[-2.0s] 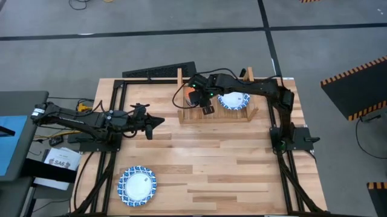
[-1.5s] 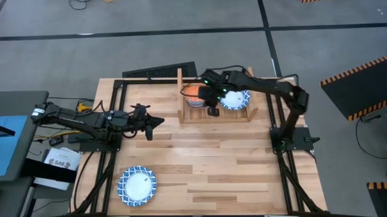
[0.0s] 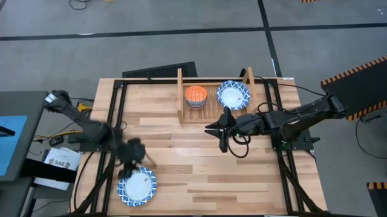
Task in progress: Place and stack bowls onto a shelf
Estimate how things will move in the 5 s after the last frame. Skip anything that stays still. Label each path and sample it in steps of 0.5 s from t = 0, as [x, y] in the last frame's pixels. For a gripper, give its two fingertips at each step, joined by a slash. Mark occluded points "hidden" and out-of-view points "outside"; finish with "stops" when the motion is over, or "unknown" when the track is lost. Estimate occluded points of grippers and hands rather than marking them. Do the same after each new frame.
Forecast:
blue and white patterned plate: [137, 186] [141, 186] [155, 178] [183, 158] [187, 155] [187, 155] [187, 155] [186, 158] [197, 160] [218, 139] [225, 113]
robot's left gripper: [143, 163]/[142, 168] [135, 188]/[135, 188] [161, 174]/[161, 174] [190, 153]/[190, 153] [172, 144]/[172, 144] [160, 136]/[160, 136] stops
robot's right gripper: [205, 132]/[206, 128] [206, 132]/[207, 128] [206, 130]/[207, 126] [209, 125]/[209, 121] [207, 143]/[209, 135] [203, 153]/[209, 150] [199, 154]/[206, 152] [196, 156]/[204, 153] [209, 155]/[209, 155] [231, 144]/[231, 144] [236, 116]/[236, 116]

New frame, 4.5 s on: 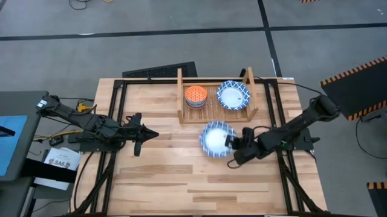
blue and white patterned plate: [218, 139] [225, 113] [231, 97] [235, 93] [236, 94] [236, 94] [236, 94] [236, 94] [236, 94] [235, 99] [234, 101]
orange-topped bowl stack: [195, 97] [196, 97] [198, 100] [200, 103] [201, 104] [201, 104] [201, 104] [201, 104] [201, 103] [197, 101] [196, 100]
robot's left gripper: [159, 134]/[159, 134] [159, 134]/[159, 134] [159, 134]/[159, 134] [159, 134]/[159, 134] [159, 134]/[159, 134] [159, 134]/[159, 134] [180, 137]/[180, 137] [208, 129]/[208, 129] [202, 122]/[202, 122] [186, 116]/[186, 116] [182, 113]/[182, 113]
robot's right gripper: [231, 144]/[231, 144] [236, 116]/[236, 116] [239, 104]/[240, 105] [241, 100]/[242, 101] [238, 102]/[242, 108] [230, 99]/[236, 103] [221, 117]/[221, 117] [235, 112]/[235, 112] [242, 107]/[242, 106] [239, 109]/[239, 109] [239, 122]/[239, 122]

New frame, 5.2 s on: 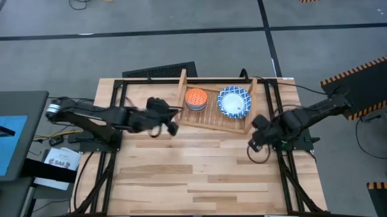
robot's left gripper: [178, 109]/[178, 109] [173, 119]/[173, 119] [173, 120]/[173, 120] [162, 117]/[162, 117] [155, 125]/[155, 125] [148, 126]/[148, 126] [153, 130]/[153, 130] stops
robot's right gripper: [255, 136]/[255, 136] [254, 130]/[255, 130] [253, 118]/[253, 118] [235, 118]/[235, 118] [226, 122]/[226, 122] [227, 126]/[227, 126] [233, 139]/[233, 139] [239, 132]/[239, 132] [243, 129]/[243, 129] [242, 134]/[242, 134] [242, 135]/[241, 133]

